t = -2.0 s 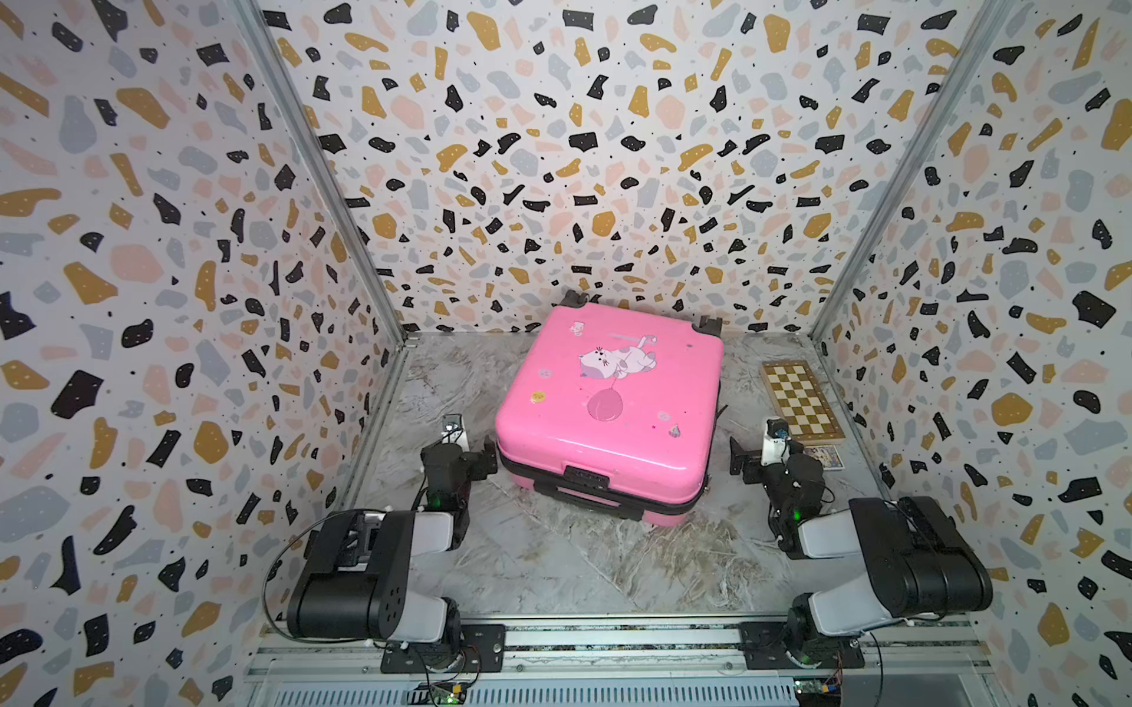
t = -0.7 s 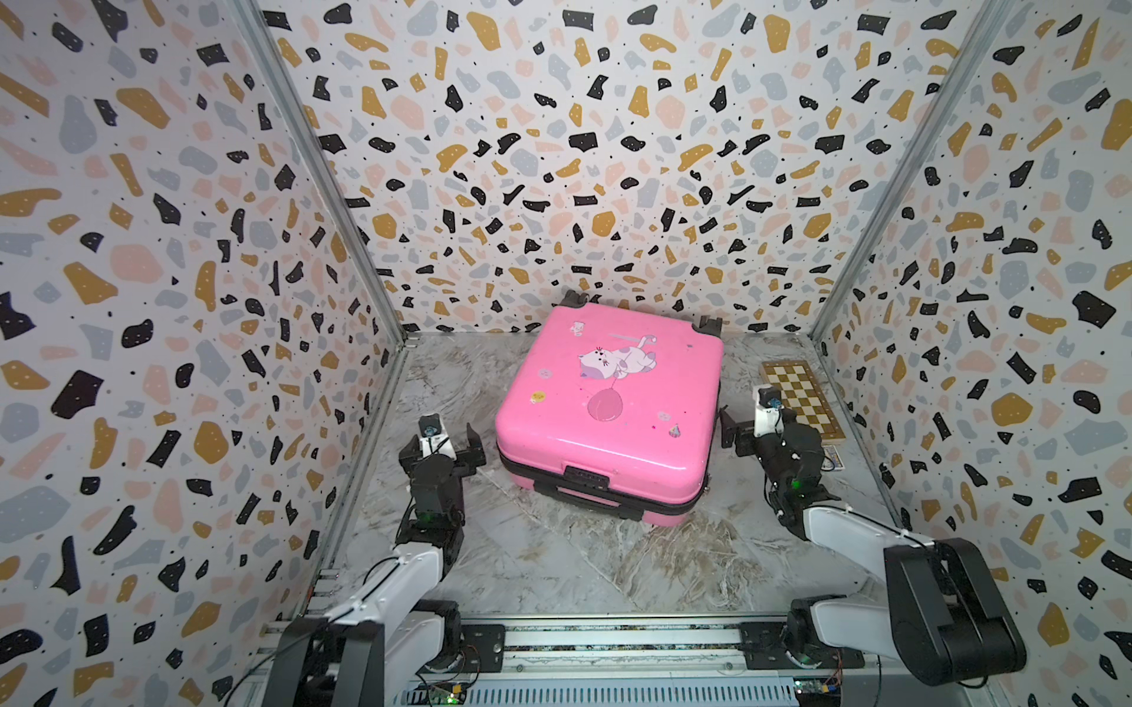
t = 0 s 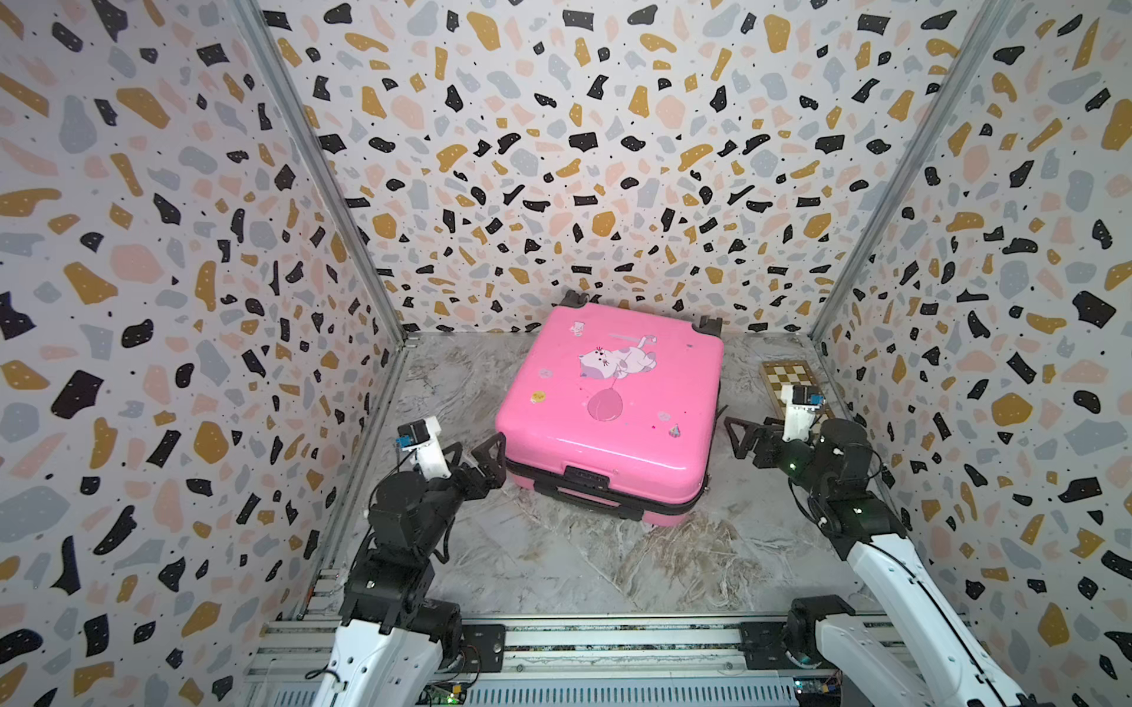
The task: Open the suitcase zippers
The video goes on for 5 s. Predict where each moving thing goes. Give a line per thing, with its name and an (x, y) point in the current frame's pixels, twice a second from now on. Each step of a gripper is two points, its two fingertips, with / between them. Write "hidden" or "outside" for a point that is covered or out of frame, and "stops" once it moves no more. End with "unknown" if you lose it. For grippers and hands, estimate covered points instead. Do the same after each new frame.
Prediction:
pink suitcase: (610, 410) (605, 408) (578, 394) stops
robot's left gripper: (459, 444)/(500, 434) (486, 460)/(520, 452) (501, 456)/(535, 452) (515, 458)/(548, 455) (524, 459)/(557, 457) (529, 463)/(562, 461) (536, 466)/(570, 466) (540, 466)/(574, 467) (543, 468)/(577, 470) (549, 469)/(583, 473) (556, 469)/(591, 476)
robot's right gripper: (727, 419)/(764, 420) (675, 451)/(697, 442) (640, 456)/(663, 443) (644, 518)/(661, 496) (630, 517)/(640, 503) (629, 501)/(638, 489) (625, 502)/(630, 494) (625, 500)/(630, 492) (629, 495)/(630, 494) (633, 498)/(634, 497) (623, 508)/(624, 507)

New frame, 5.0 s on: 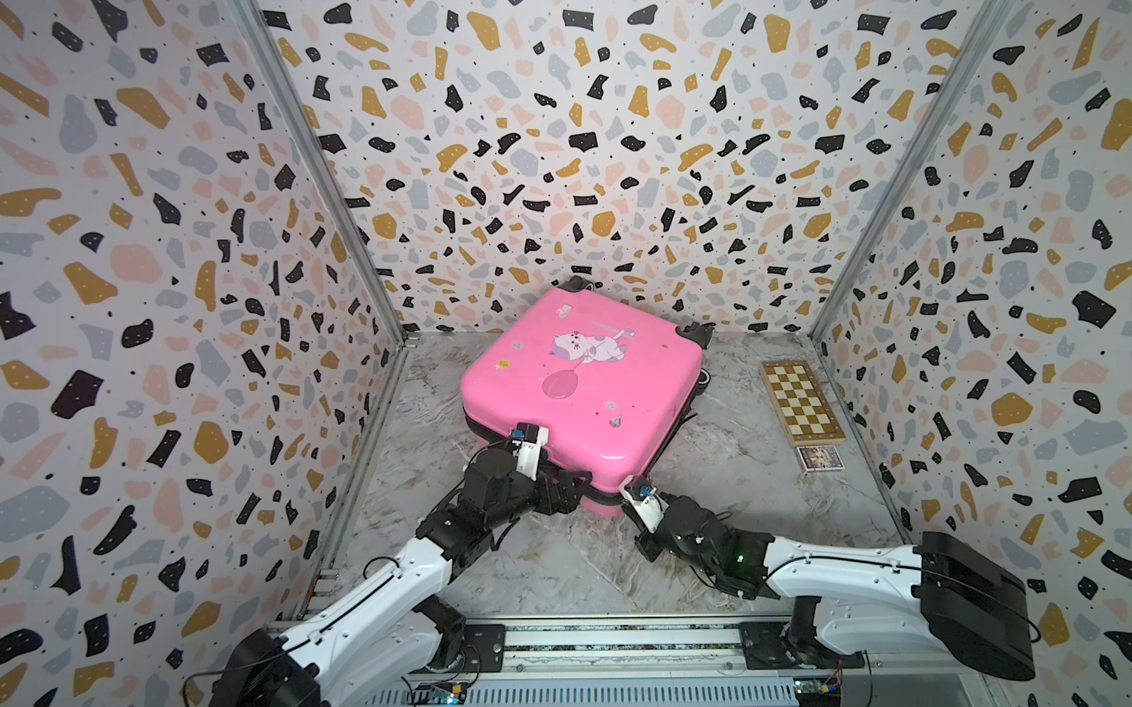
pink suitcase: (584, 396) (587, 399) (596, 410) (601, 412) (606, 413) (614, 405) (628, 396) (639, 399) (649, 400) (666, 403) (669, 405)
robot's left gripper: (556, 469)/(591, 476) (535, 455)/(575, 463) (486, 432)/(535, 423) (486, 424)/(520, 403) (495, 422)/(525, 404) (509, 450)/(538, 436) (532, 488)/(559, 478) (535, 455)/(567, 440) (567, 459)/(596, 446) (583, 465)/(612, 454) (586, 470)/(614, 461)
robot's right gripper: (622, 509)/(623, 508) (631, 518)/(632, 517) (672, 517)/(673, 517) (679, 520)/(680, 519) (668, 531)/(668, 530) (659, 506)/(660, 506) (682, 490)/(683, 489) (710, 488)/(712, 488) (703, 490)/(704, 489) (676, 504)/(677, 504) (673, 512)/(674, 511)

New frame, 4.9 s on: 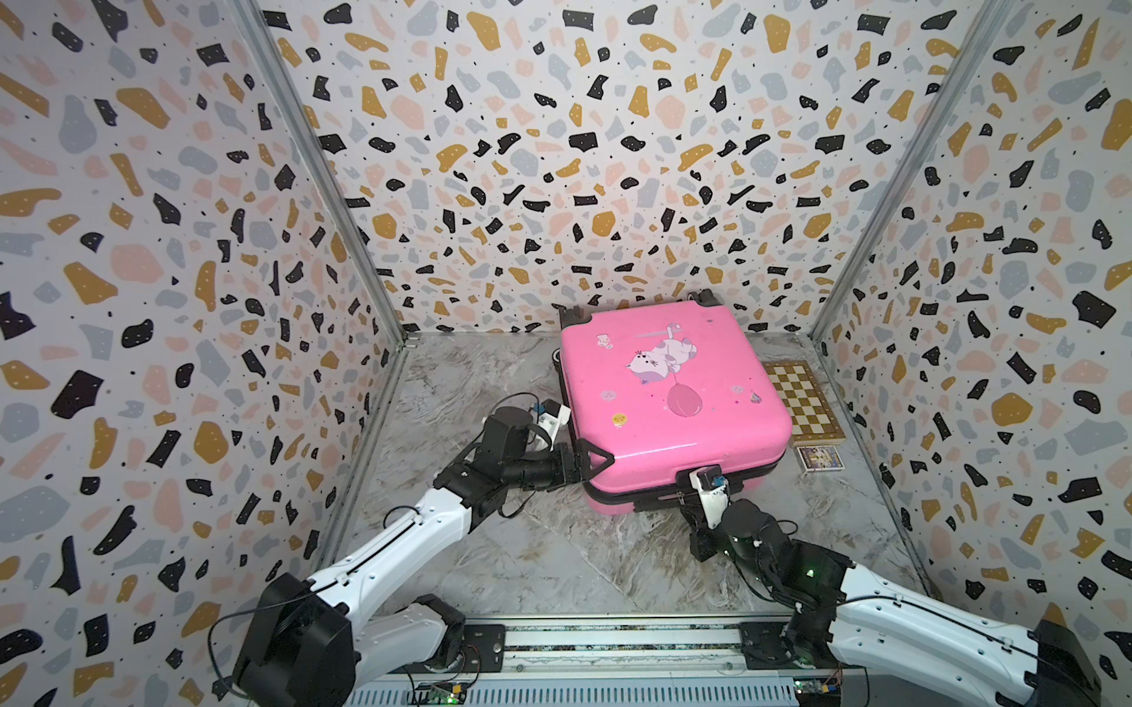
pink suitcase: (669, 405) (669, 405) (664, 417) (665, 422) (674, 424) (686, 419) (693, 414) stops
robot's left gripper: (586, 469)/(614, 459) (593, 488)/(621, 480) (593, 499)/(622, 496) (542, 466)/(579, 461) (577, 465)/(609, 460) (613, 479)/(646, 479) (638, 490)/(672, 493) (634, 486)/(670, 492) (552, 381)/(584, 366) (560, 361)/(573, 331) (584, 347)/(591, 318)
robot's right gripper: (681, 509)/(682, 509) (654, 516)/(655, 516) (631, 530)/(632, 530) (633, 535)/(634, 534) (656, 536)/(657, 535) (684, 522)/(685, 521) (673, 533)/(674, 532) (666, 534)/(667, 533) (674, 538)/(675, 538) stops

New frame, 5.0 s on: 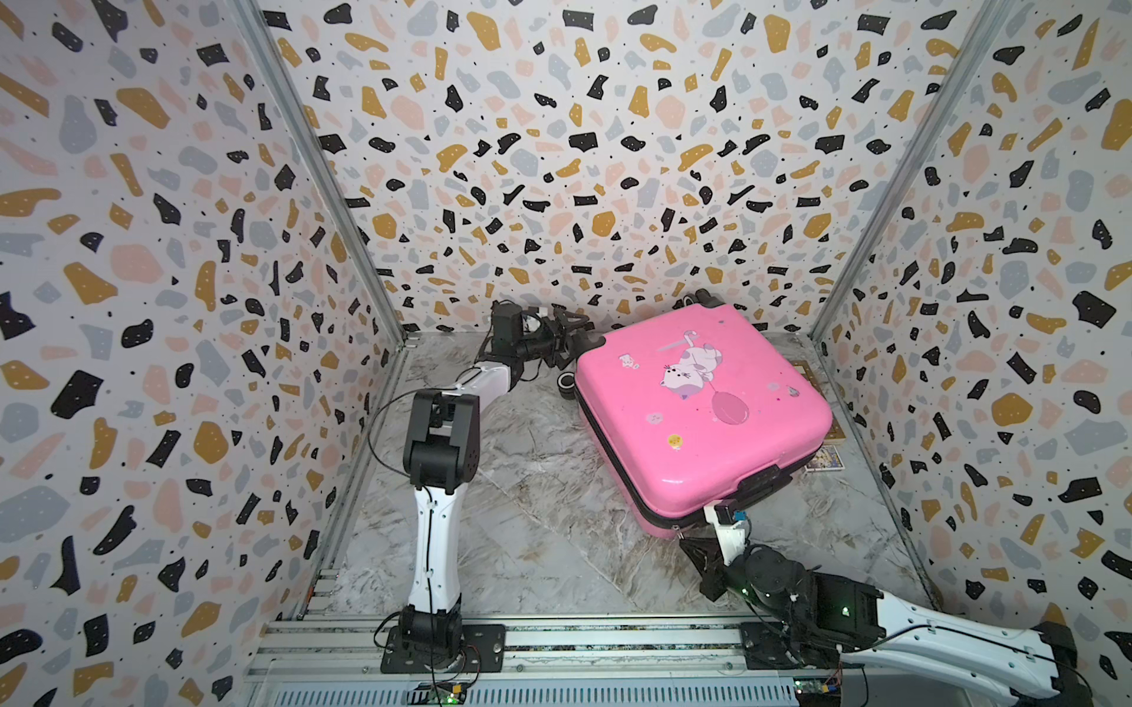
pink suitcase: (699, 414) (677, 415) (632, 417) (618, 416) (612, 415) (600, 411) (588, 402) (585, 399) (593, 397) (603, 396) (609, 399)
robot's left gripper: (584, 347)/(591, 318) (573, 351)/(573, 332) (504, 388)/(499, 368) (492, 395)/(488, 375) (488, 392)/(485, 372) (469, 401)/(467, 380) (467, 420)/(467, 398) (464, 421)/(463, 398) (492, 437)/(497, 414) stops
robot's right gripper: (681, 544)/(681, 543) (682, 546)/(682, 546) (679, 537)/(679, 536) (665, 552)/(666, 551) (652, 553)/(653, 552) (660, 524)/(661, 524) (666, 510)/(667, 509) (665, 503)/(666, 502) (698, 471)/(699, 471) (700, 479)/(701, 478) (694, 499)/(695, 498)

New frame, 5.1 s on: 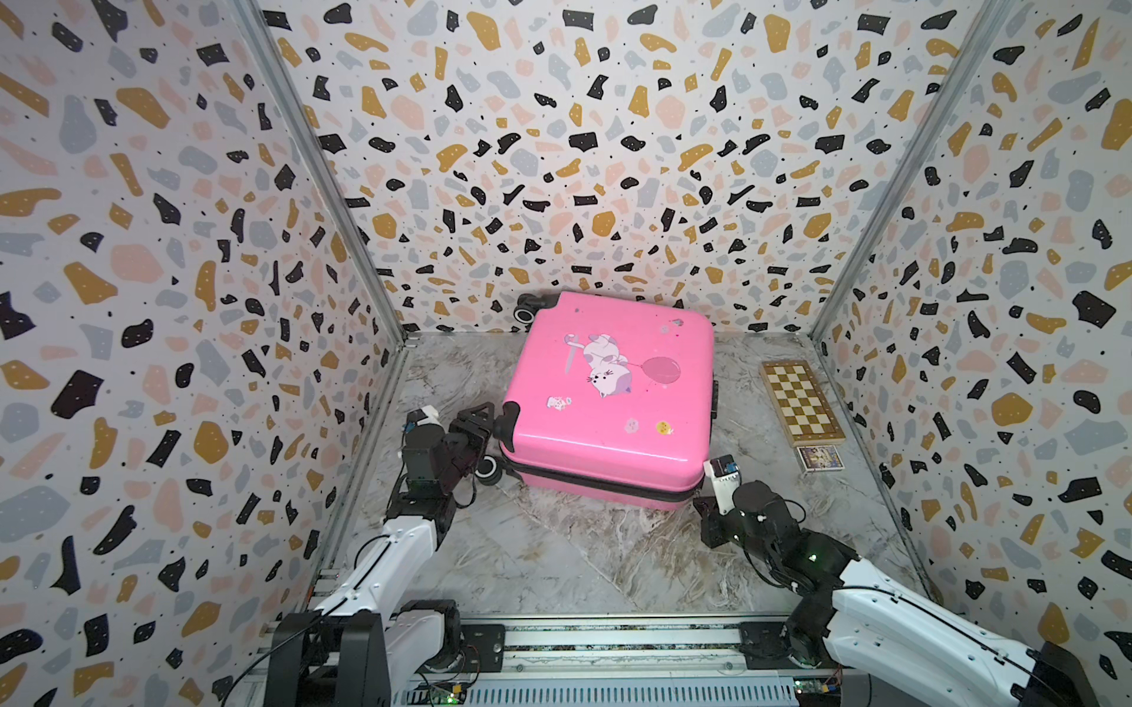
pink suitcase: (610, 399) (608, 408) (607, 414) (613, 415) (618, 415) (628, 416) (629, 404) stops
robot's left gripper: (487, 431)/(494, 410) (483, 429)/(489, 408) (475, 430)/(481, 408) (469, 434)/(483, 410) (500, 451)/(513, 432) (512, 480)/(524, 463) (546, 501)/(562, 492) (598, 490)/(619, 482) (620, 478)/(640, 471) (629, 481)/(648, 475) (556, 417)/(588, 404)
robot's right gripper: (692, 504)/(693, 503) (682, 526)/(683, 526) (675, 534)/(676, 533) (671, 541)/(671, 540) (644, 547)/(645, 546) (639, 545)/(640, 544) (664, 516)/(665, 515) (662, 514)/(663, 513) (653, 517)/(654, 516) stops

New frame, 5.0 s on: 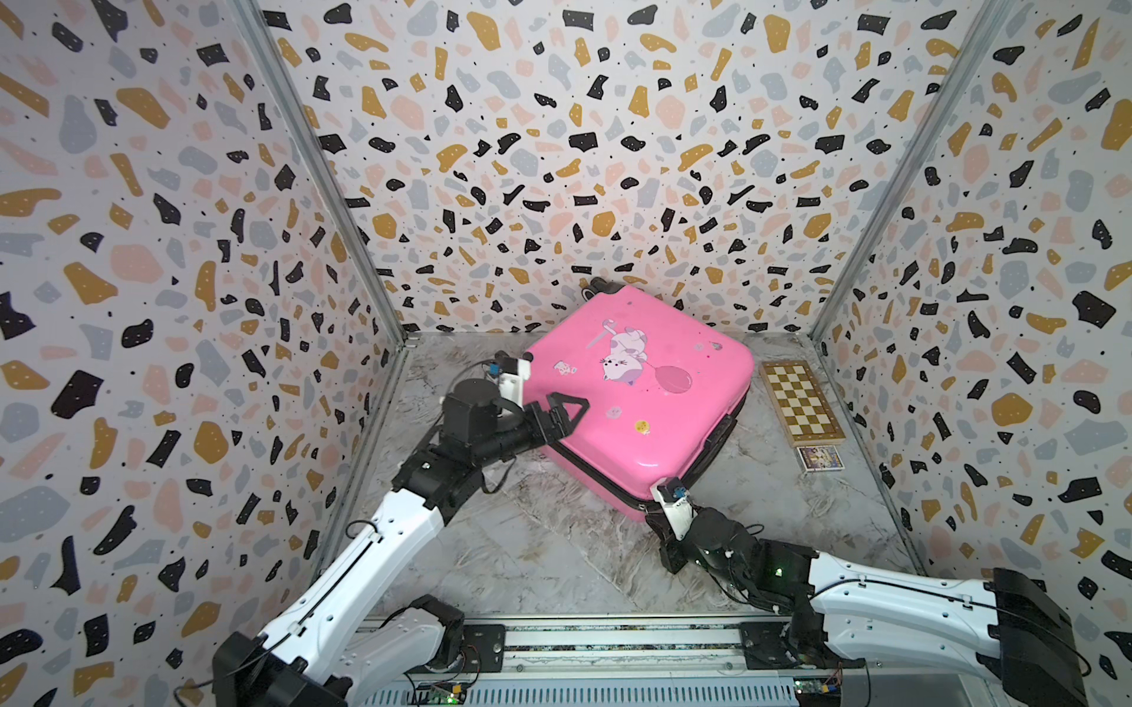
pink suitcase: (631, 401) (631, 401) (631, 402) (630, 403) (637, 399) (668, 395) (687, 394) stops
robot's left gripper: (557, 417)/(588, 404) (478, 395)/(497, 362) (496, 378)/(502, 347) (496, 372)/(498, 355) (493, 392)/(498, 374) (542, 430)/(551, 421) (587, 458)/(599, 452) (562, 447)/(601, 437) (536, 382)/(558, 355) (564, 363)/(572, 336) (565, 354)/(567, 340)
robot's right gripper: (646, 519)/(647, 519) (647, 520)/(648, 519) (647, 521)/(648, 520) (642, 522)/(642, 521) (646, 510)/(647, 509) (668, 481)/(669, 480) (638, 498)/(639, 497) (651, 509)/(652, 508) (665, 519)/(665, 519) stops

